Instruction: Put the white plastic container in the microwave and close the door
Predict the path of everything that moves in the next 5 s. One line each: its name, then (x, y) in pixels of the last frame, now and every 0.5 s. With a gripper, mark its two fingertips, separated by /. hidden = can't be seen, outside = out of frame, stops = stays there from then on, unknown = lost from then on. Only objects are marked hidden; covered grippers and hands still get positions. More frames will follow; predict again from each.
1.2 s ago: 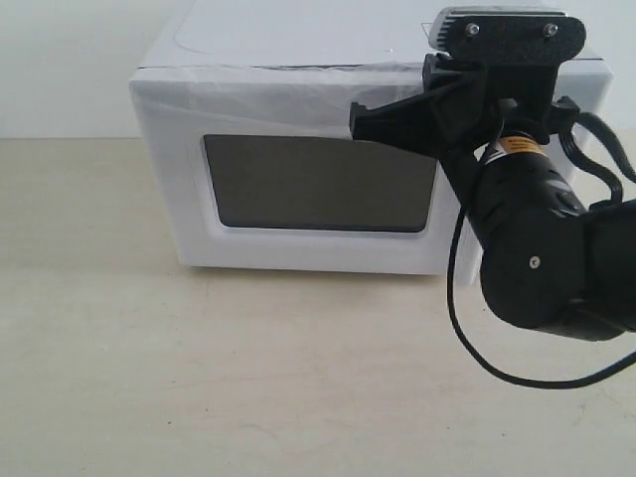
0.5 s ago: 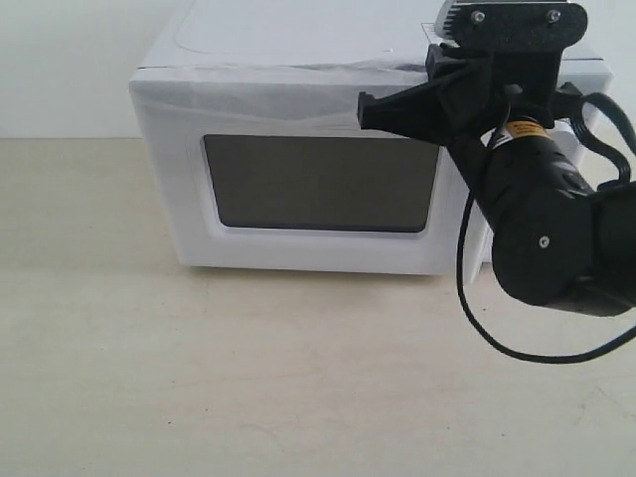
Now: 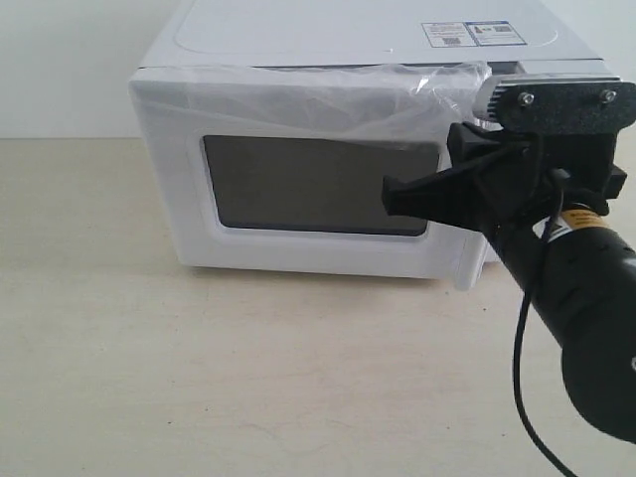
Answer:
robot's right gripper: (456, 131)/(456, 131) (446, 121)/(446, 121) (434, 119)/(434, 119) (434, 106)/(434, 106) (468, 123)/(468, 123) (589, 103)/(589, 103) outside (634, 97)/(634, 97) stops

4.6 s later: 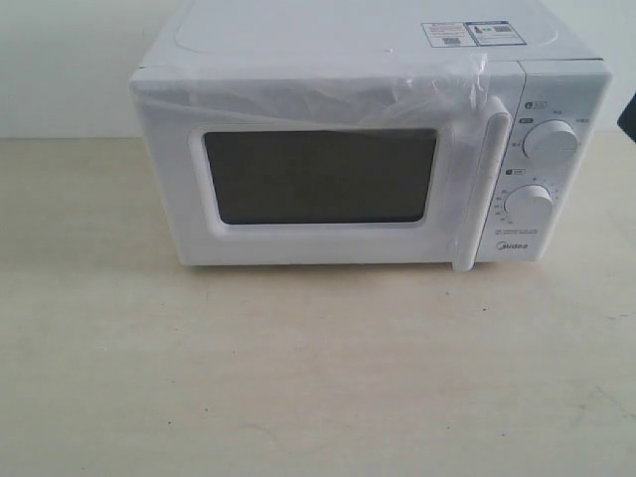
robot's right gripper: (634, 98)/(634, 98) (634, 98)/(634, 98) (634, 98)/(634, 98) (634, 121)/(634, 121) outside outside outside outside outside outside outside

